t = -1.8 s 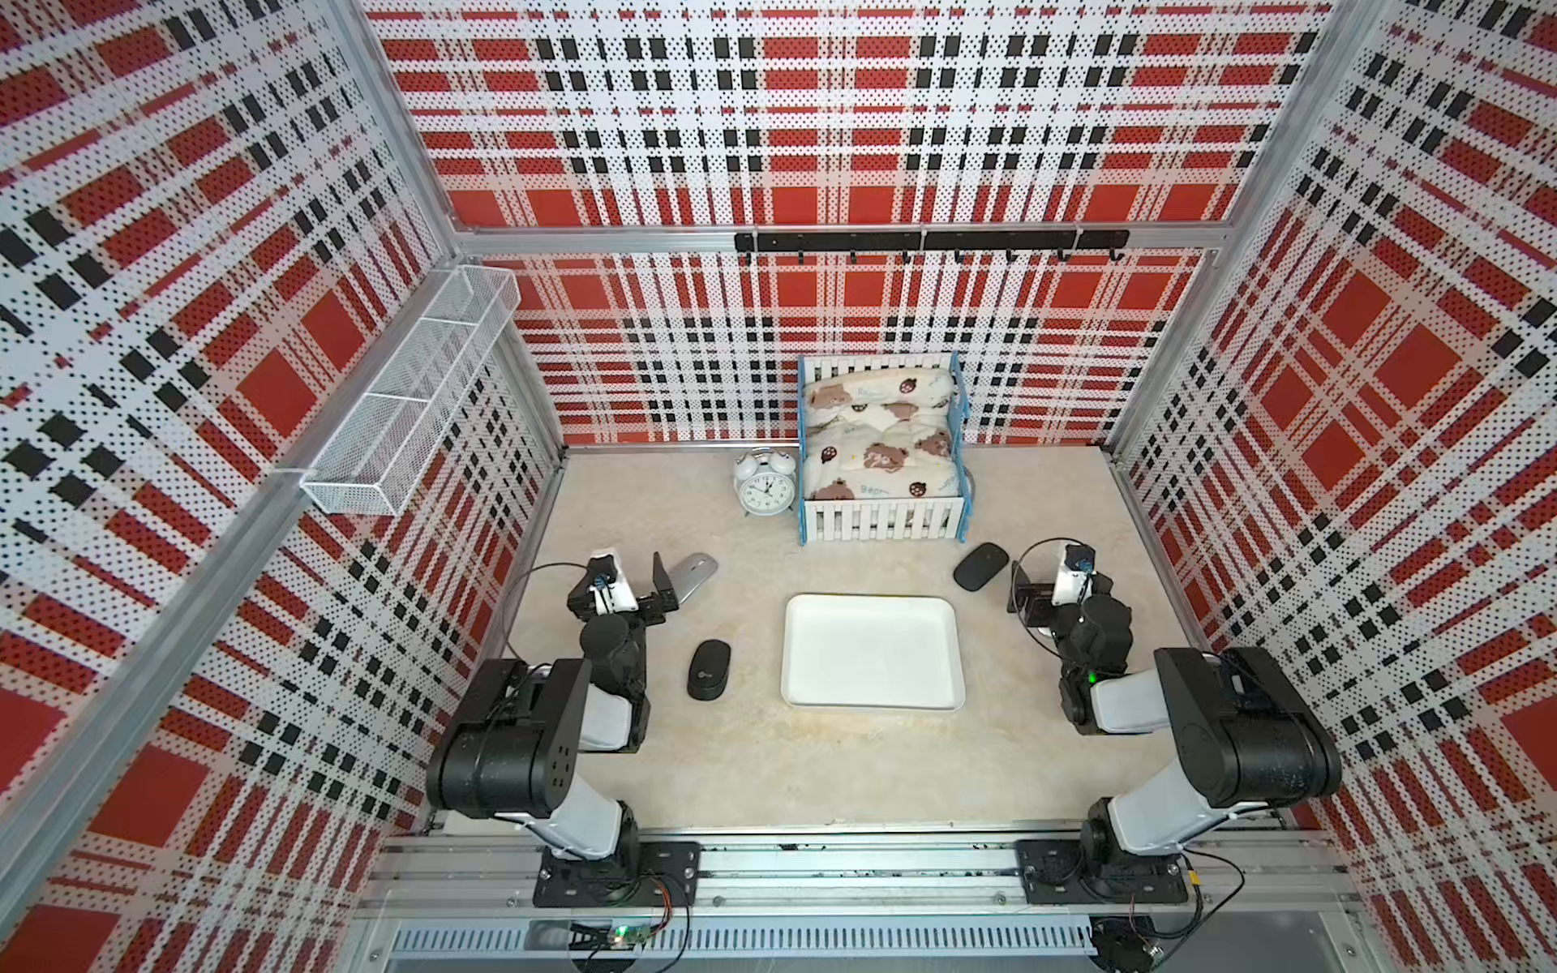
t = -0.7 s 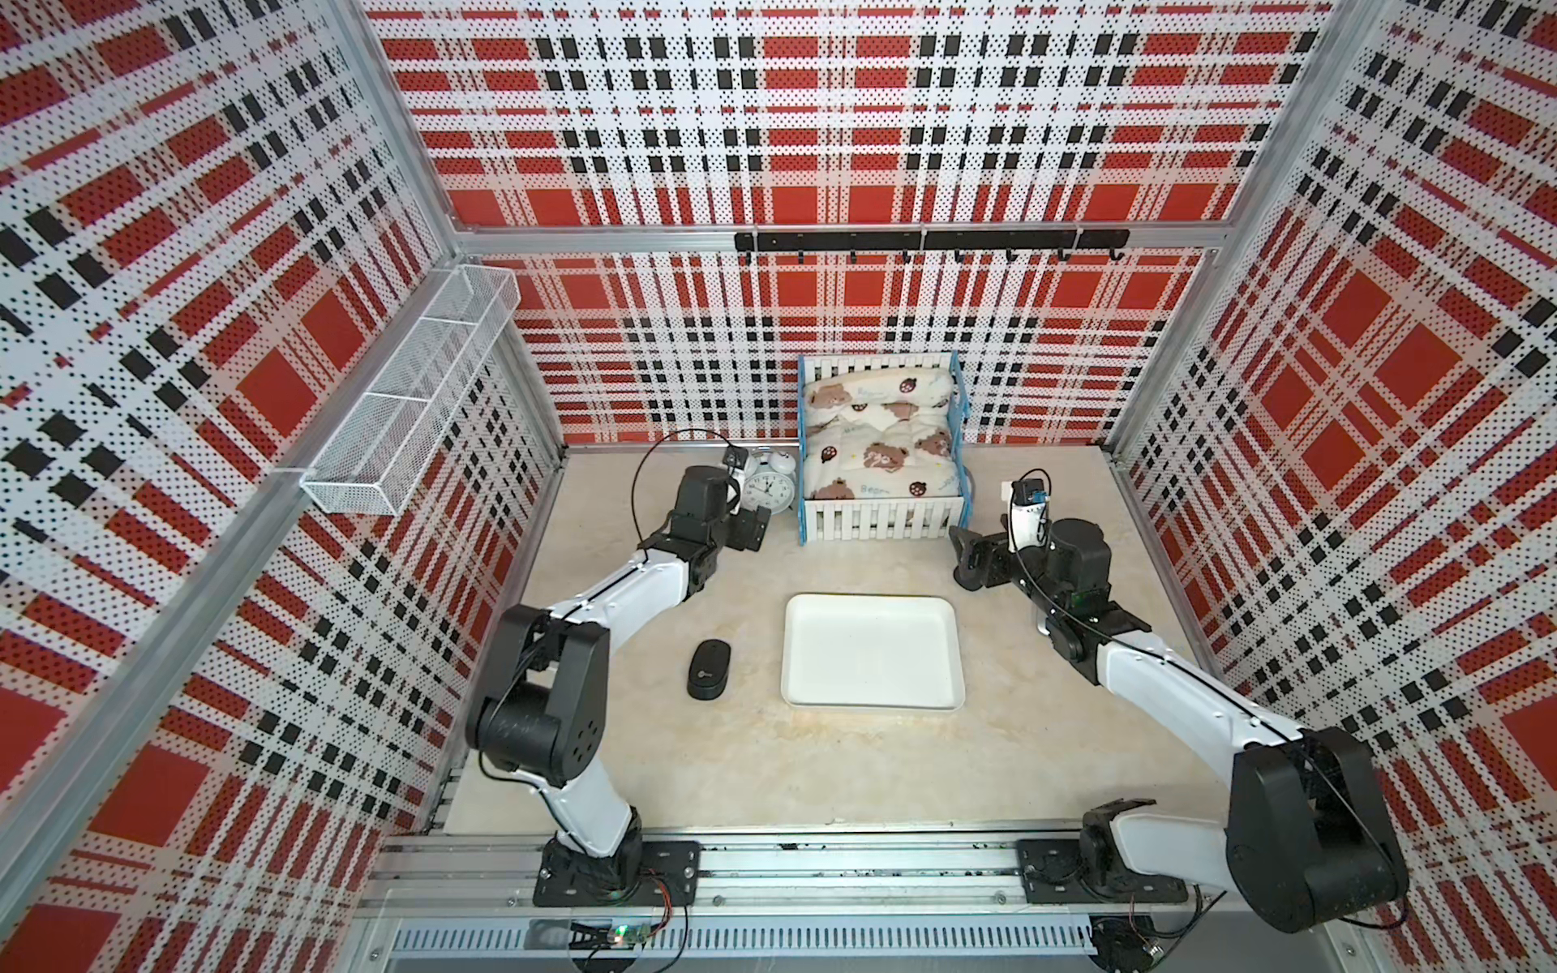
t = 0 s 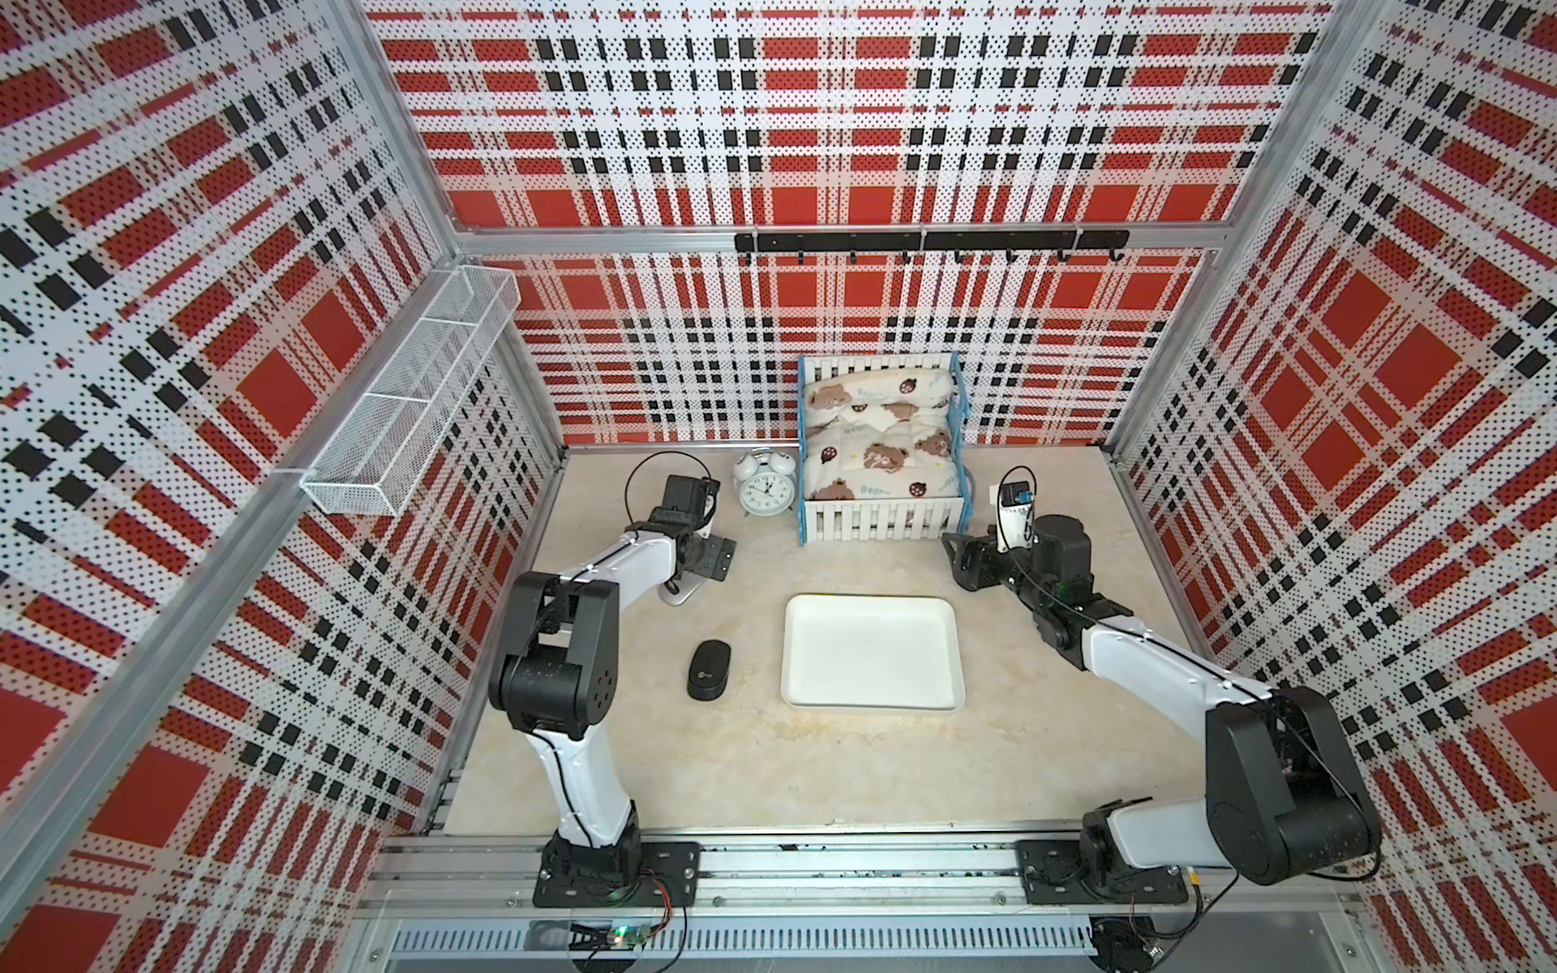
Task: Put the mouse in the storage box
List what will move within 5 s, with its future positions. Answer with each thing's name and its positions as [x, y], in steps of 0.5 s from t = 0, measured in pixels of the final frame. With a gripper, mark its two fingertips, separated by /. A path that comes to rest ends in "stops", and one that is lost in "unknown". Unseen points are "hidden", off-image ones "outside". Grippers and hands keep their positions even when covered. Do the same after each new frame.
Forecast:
silver mouse: [689, 577] [689, 577] [685, 578] [684, 579] [742, 597] [802, 618] [809, 633] [817, 648] stops
robot's left gripper: [672, 541]/[723, 558] [666, 563]/[715, 583] [669, 564]/[713, 577] [683, 570]/[713, 578] [715, 560]/[749, 564] [794, 607]/[831, 607] [809, 633]/[845, 631] [806, 641]/[842, 640] [805, 636]/[841, 636] [802, 640]/[839, 642] [803, 624]/[852, 626]

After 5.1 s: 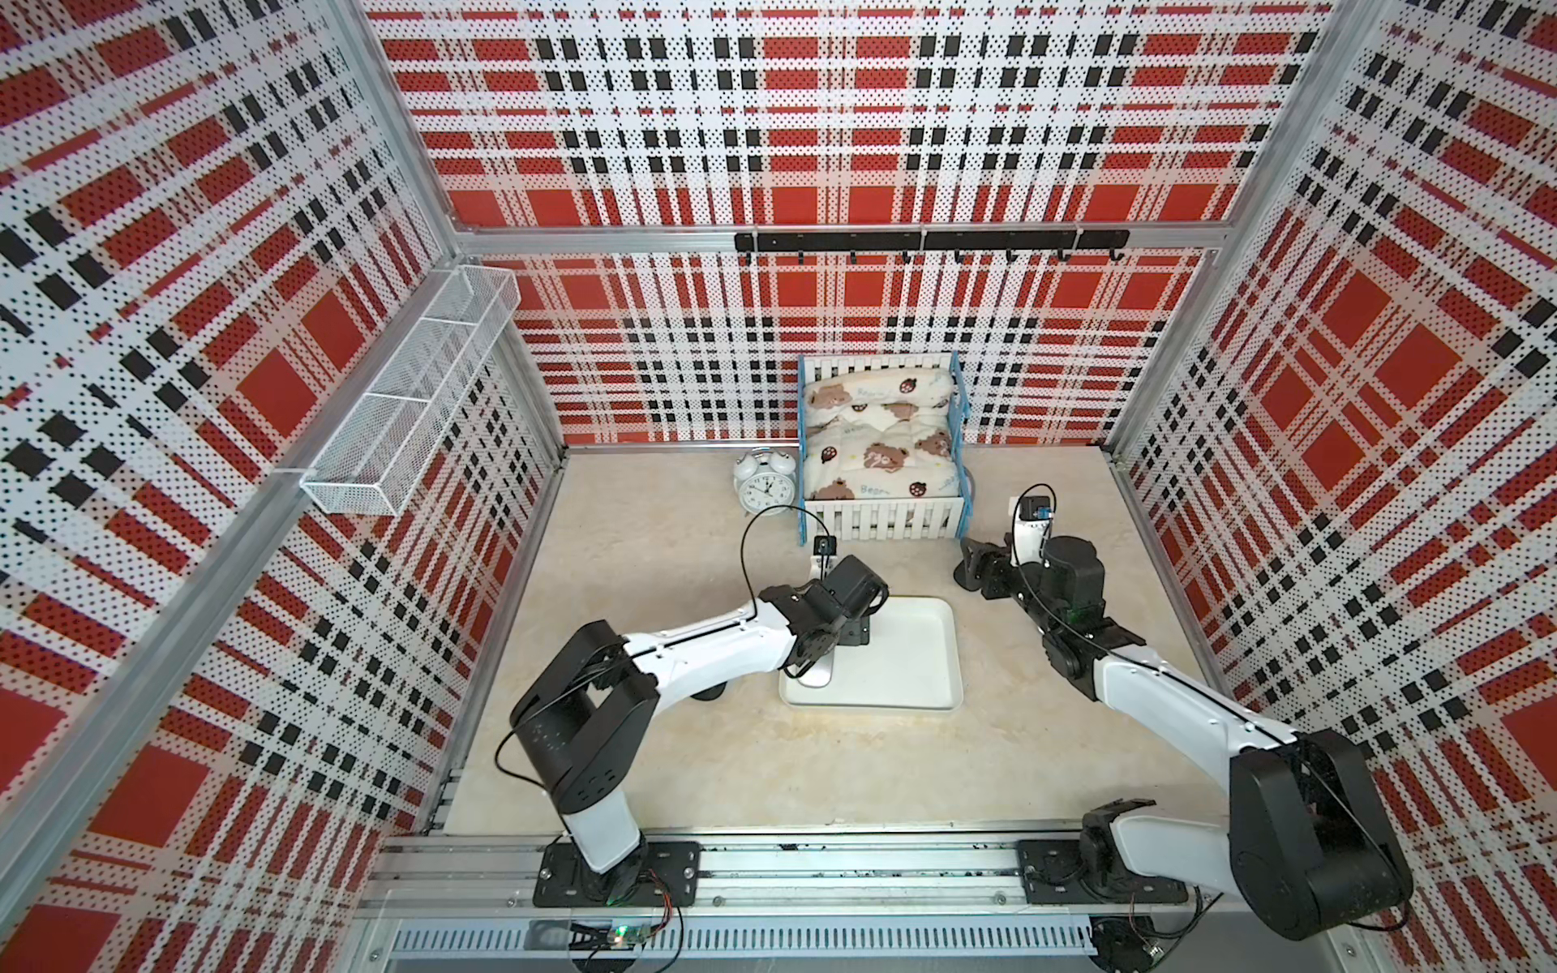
small black mouse: [708, 669] [708, 669] hidden hidden hidden hidden hidden hidden hidden hidden [837, 664]
robot's left gripper: [806, 612]/[855, 614] [692, 645]/[751, 636] [681, 666]/[740, 653] [684, 680]/[722, 669] [715, 645]/[753, 637] [803, 607]/[843, 604] [836, 647]/[874, 646] [835, 661]/[873, 659] [820, 666]/[859, 664] stops

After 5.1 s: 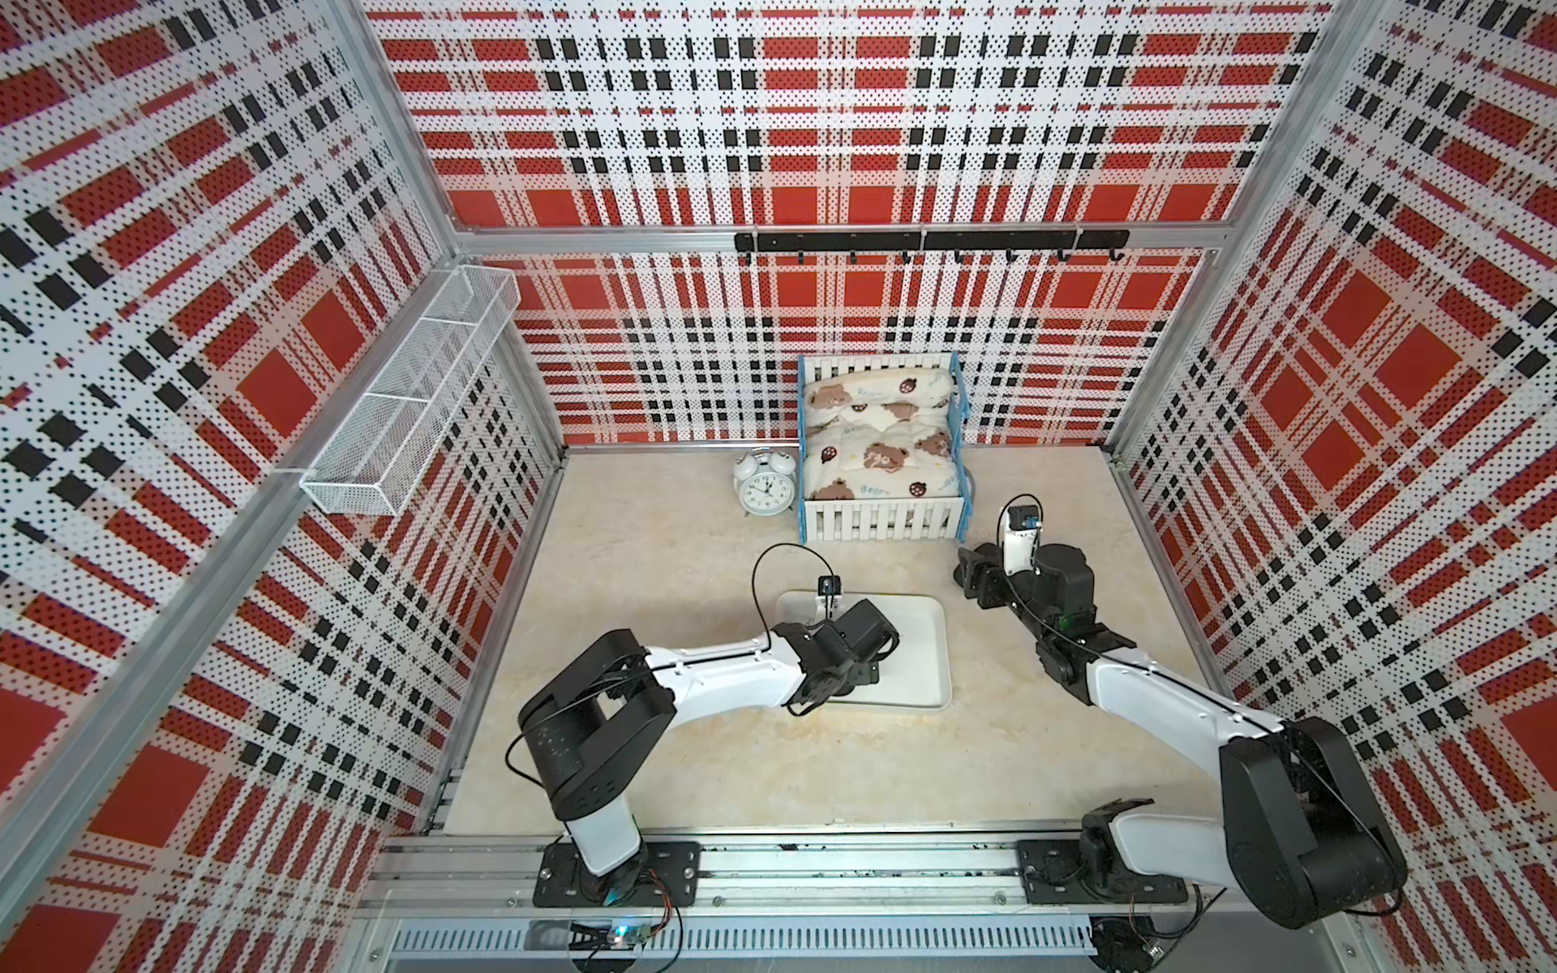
long black mouse: [980, 567] [980, 567] [980, 567] [980, 567] [980, 567] [982, 572] [986, 593] [925, 609] [888, 655] stops
robot's left gripper: [817, 655]/[866, 653] [824, 543]/[886, 542] [817, 564]/[875, 570] [818, 566]/[878, 574] [814, 569]/[874, 577] [808, 569]/[869, 576] [772, 557]/[831, 552] [726, 559]/[784, 545] [720, 561]/[777, 545] stops
robot's right gripper: [960, 552]/[1002, 546] [977, 530]/[1018, 545] [967, 559]/[1008, 579] [962, 547]/[1004, 573] [961, 556]/[1002, 582] [972, 561]/[1001, 579] [982, 579]/[1017, 592] [895, 612]/[931, 608] [862, 661]/[898, 662] stops

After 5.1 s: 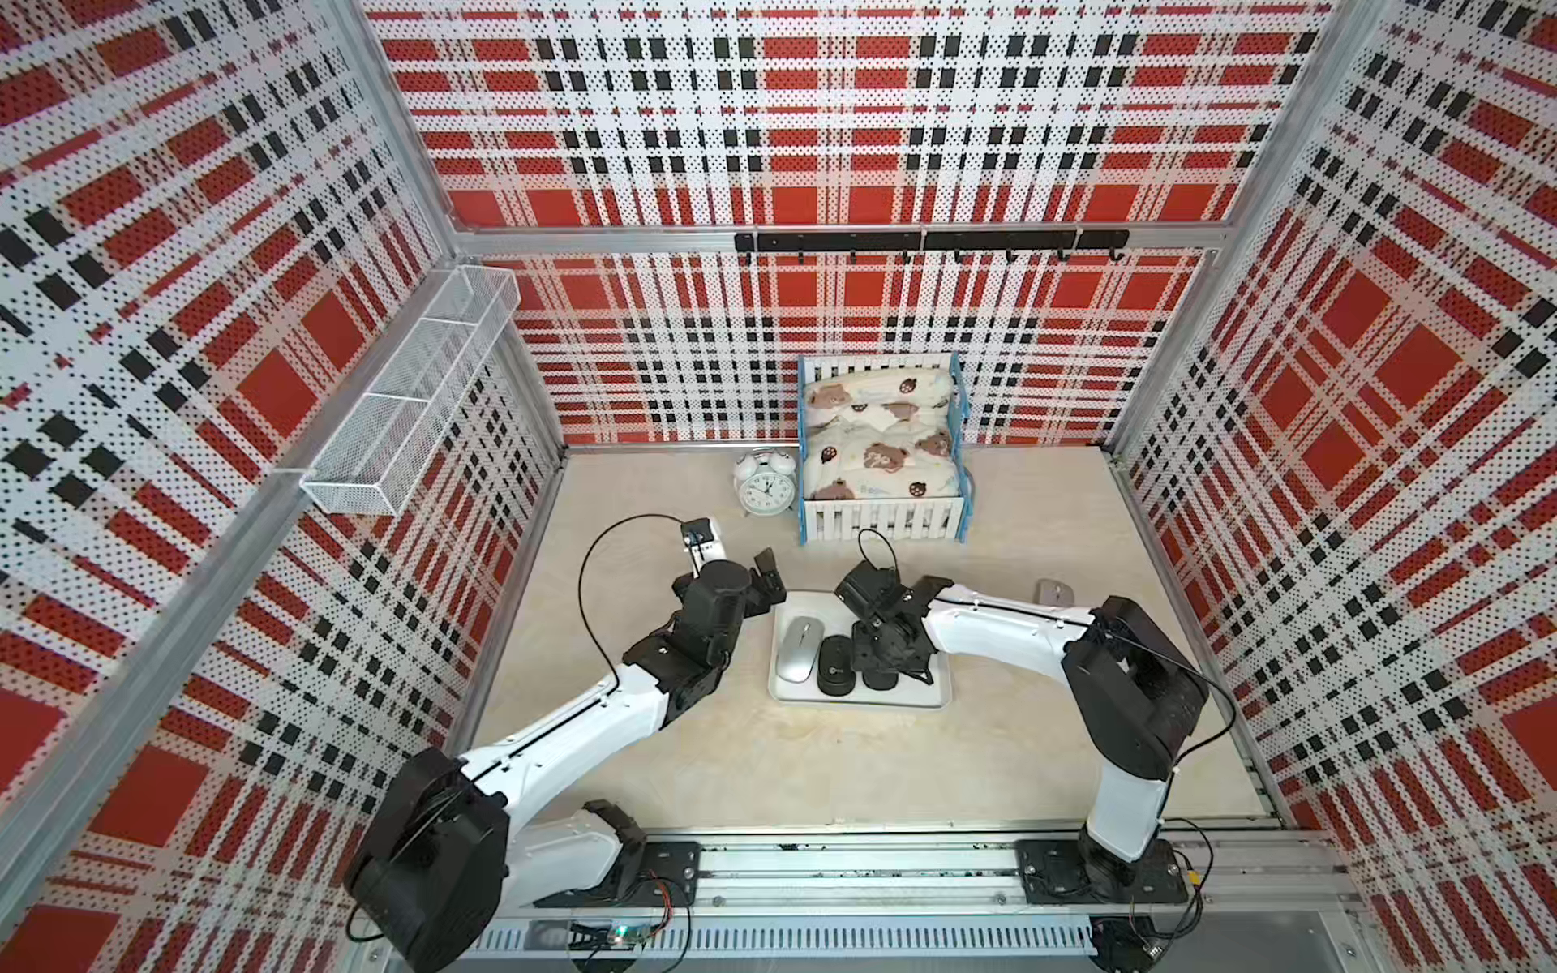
silver mouse: [1053, 608] [1053, 608] [1053, 608] [1053, 608] [1053, 608] [1053, 608] [1051, 607] [1012, 617] [923, 656] [914, 663] [910, 659]
robot's left gripper: [712, 568]/[770, 553] [712, 568]/[770, 553] [712, 568]/[771, 553] [853, 568]/[909, 597] [926, 584]/[970, 630] [926, 588]/[970, 634] [919, 585]/[964, 629] [838, 561]/[891, 586] [742, 577]/[797, 574] stops
robot's right gripper: [860, 658]/[897, 660] [856, 659]/[898, 661] [851, 612]/[900, 611] [1050, 606]/[1100, 628] [1045, 605]/[1096, 621] [1035, 595]/[1082, 608] [1034, 610]/[1069, 621] [971, 577]/[1007, 579] [895, 657]/[930, 655] stops

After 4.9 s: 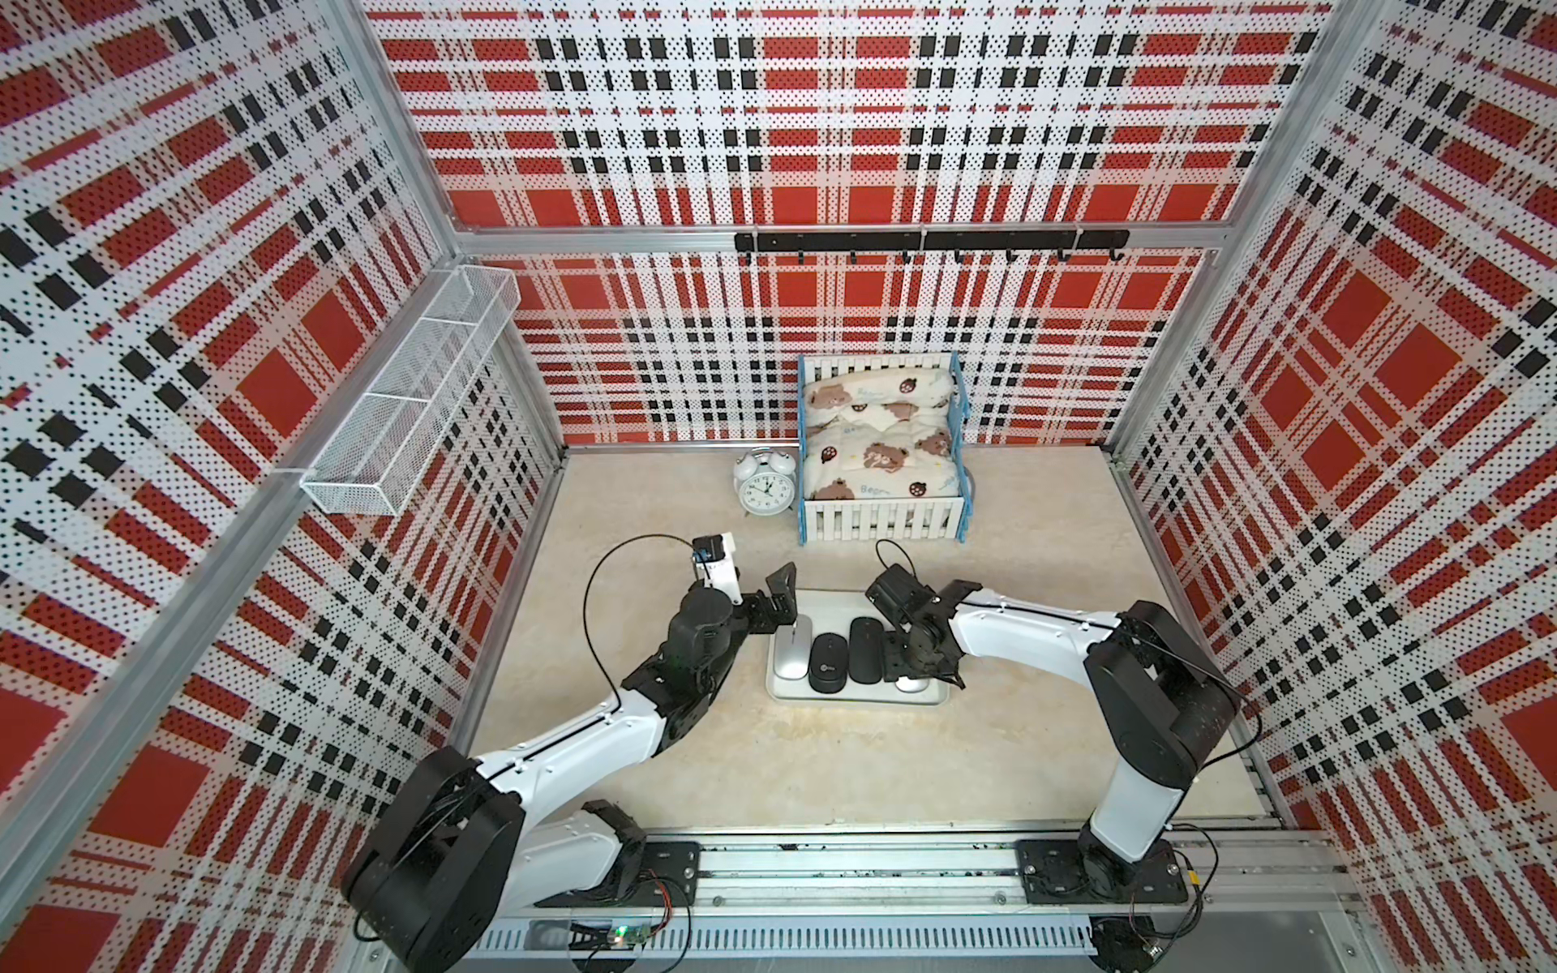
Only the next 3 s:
robot's left gripper: [738, 571]/[793, 567] [739, 572]/[795, 569] [737, 540]/[795, 536] [613, 524]/[686, 503] [524, 631]/[589, 592] [563, 607]/[629, 585] [596, 596]/[661, 587]
robot's right gripper: [890, 669]/[926, 666] [886, 660]/[930, 655] [894, 567]/[950, 557] [1012, 516]/[1081, 518] [1051, 561]/[1113, 576] [1045, 572]/[1104, 586] [1026, 578]/[1086, 582]

